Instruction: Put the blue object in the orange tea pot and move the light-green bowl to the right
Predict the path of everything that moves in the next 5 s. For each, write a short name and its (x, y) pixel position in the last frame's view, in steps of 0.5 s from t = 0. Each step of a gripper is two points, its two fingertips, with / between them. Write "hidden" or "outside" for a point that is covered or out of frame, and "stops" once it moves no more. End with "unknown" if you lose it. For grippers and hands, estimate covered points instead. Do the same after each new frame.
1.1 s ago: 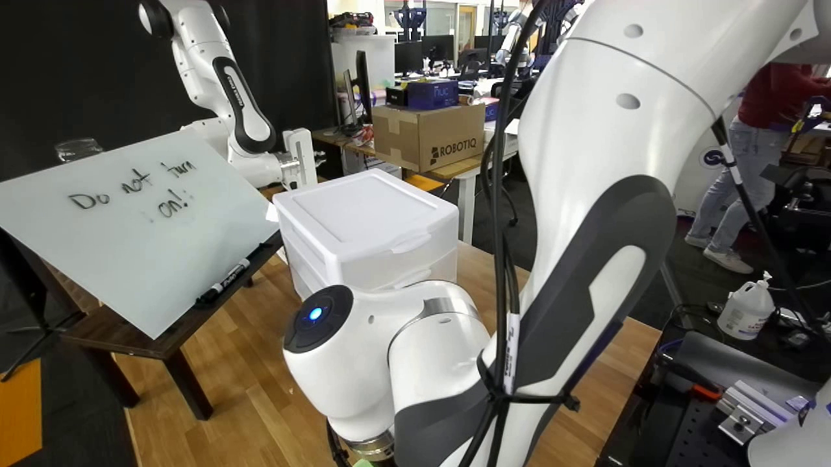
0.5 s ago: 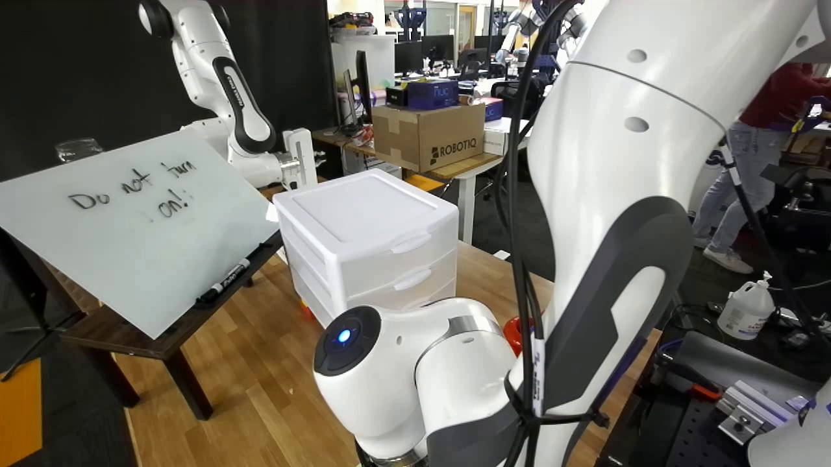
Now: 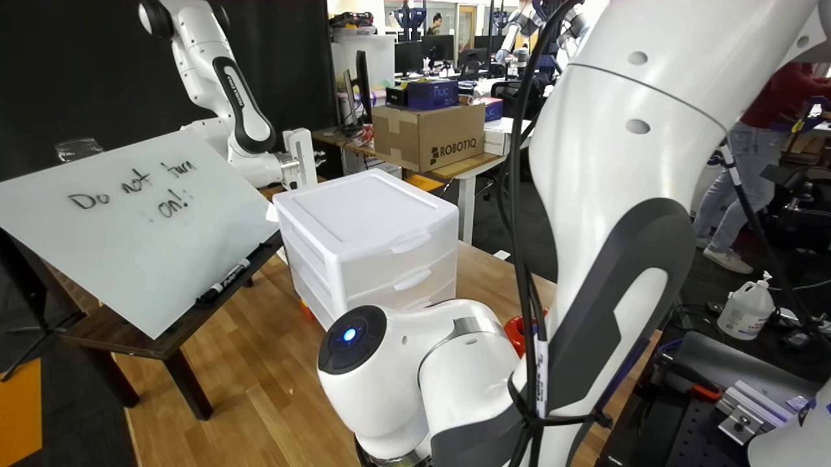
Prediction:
light-green bowl with handles: hidden hidden (412, 466) (440, 466) (459, 456) (476, 442) (475, 427) (468, 413) (462, 407) (470, 411) (475, 418)
gripper: outside outside (440, 457)/(438, 464) (468, 432)/(465, 437) (486, 424)/(483, 429) (509, 412)/(506, 416) (512, 405)/(508, 408) (510, 394)/(506, 396) (503, 390)/(498, 392) (514, 405)/(509, 406) (520, 415)/(516, 417)

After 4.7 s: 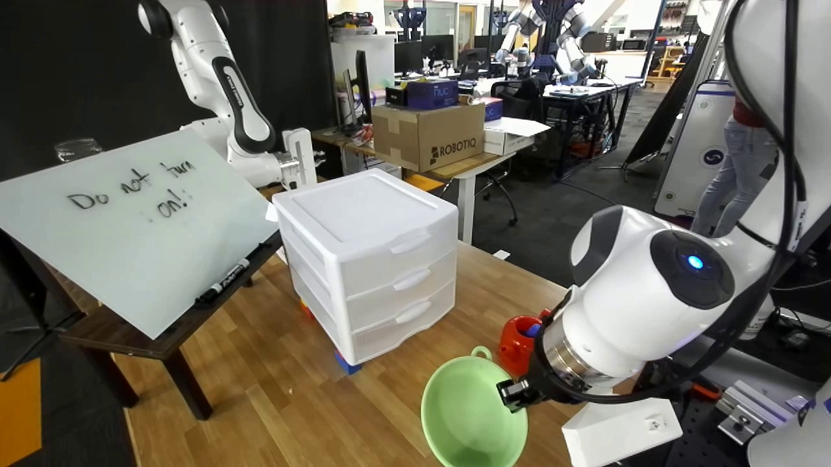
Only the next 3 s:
light-green bowl with handles: (474, 414) (476, 421) (471, 419) (463, 414) (443, 413) (447, 420) (447, 420)
gripper: (517, 408)/(512, 409) (521, 420)/(517, 421) (516, 419)/(511, 420) (519, 412)/(496, 417) (531, 410)/(487, 422) (551, 464)/outside outside

